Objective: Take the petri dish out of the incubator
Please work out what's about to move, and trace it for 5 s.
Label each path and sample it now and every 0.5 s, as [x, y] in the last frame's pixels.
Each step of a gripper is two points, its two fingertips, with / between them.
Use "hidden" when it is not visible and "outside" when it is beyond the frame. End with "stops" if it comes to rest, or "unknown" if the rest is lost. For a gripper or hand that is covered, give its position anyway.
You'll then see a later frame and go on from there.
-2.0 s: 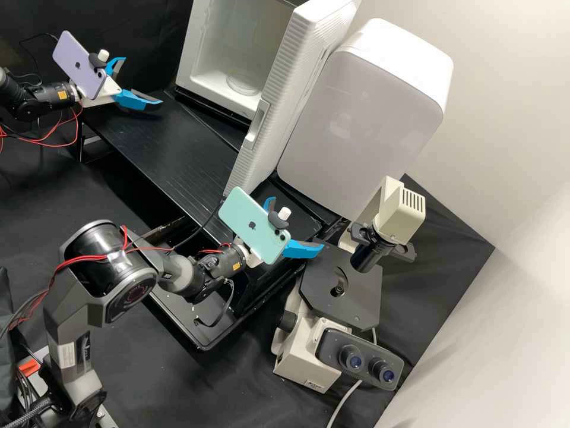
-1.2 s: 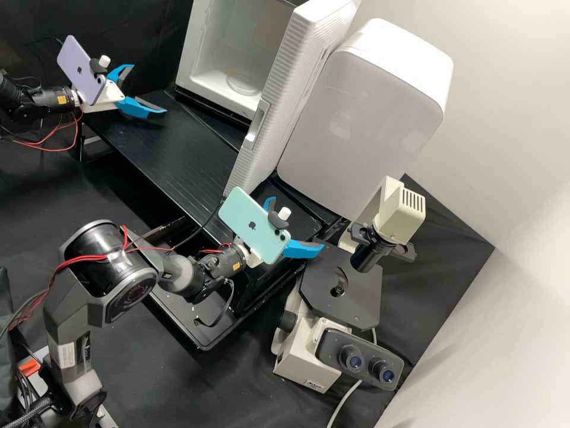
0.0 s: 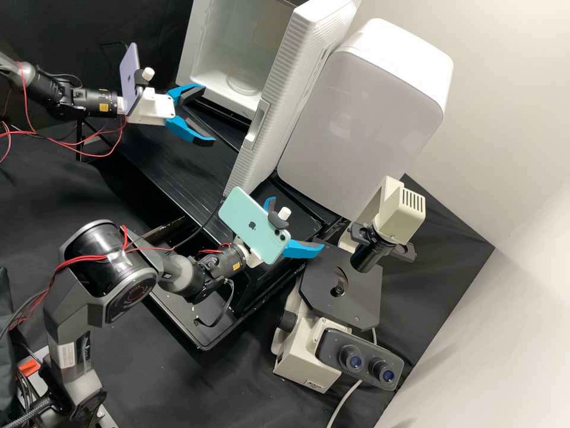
left gripper: [205, 86]/[216, 140] [211, 71]/[234, 114] [223, 60]/[248, 103] [224, 62]/[254, 100] [224, 62]/[255, 95] [225, 62]/[256, 93] [227, 64]/[259, 94] stops

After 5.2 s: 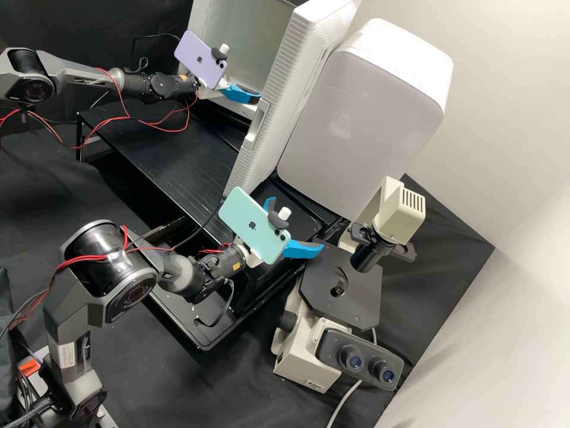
clear petri dish: [245, 81] [245, 81] [245, 81] [245, 81] [245, 82] [244, 82] [242, 79] [238, 77] [224, 89] [202, 114] [183, 138]
left gripper: [229, 64]/[261, 95] [228, 64]/[261, 95] [232, 65]/[261, 94] [235, 66]/[262, 93] [236, 66]/[261, 92] [236, 66]/[259, 92] [235, 61]/[258, 88] [234, 58]/[255, 87] [222, 67]/[237, 101] [203, 91]/[211, 128] [184, 115]/[191, 152]

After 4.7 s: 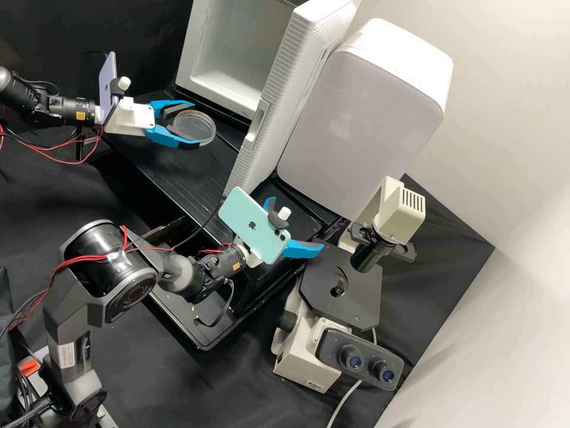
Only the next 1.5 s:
clear petri dish: [193, 128] [176, 144] [174, 146] [171, 148]
left gripper: [195, 104]/[199, 143] [177, 122]/[185, 158] [176, 119]/[184, 160] [174, 115]/[184, 162]

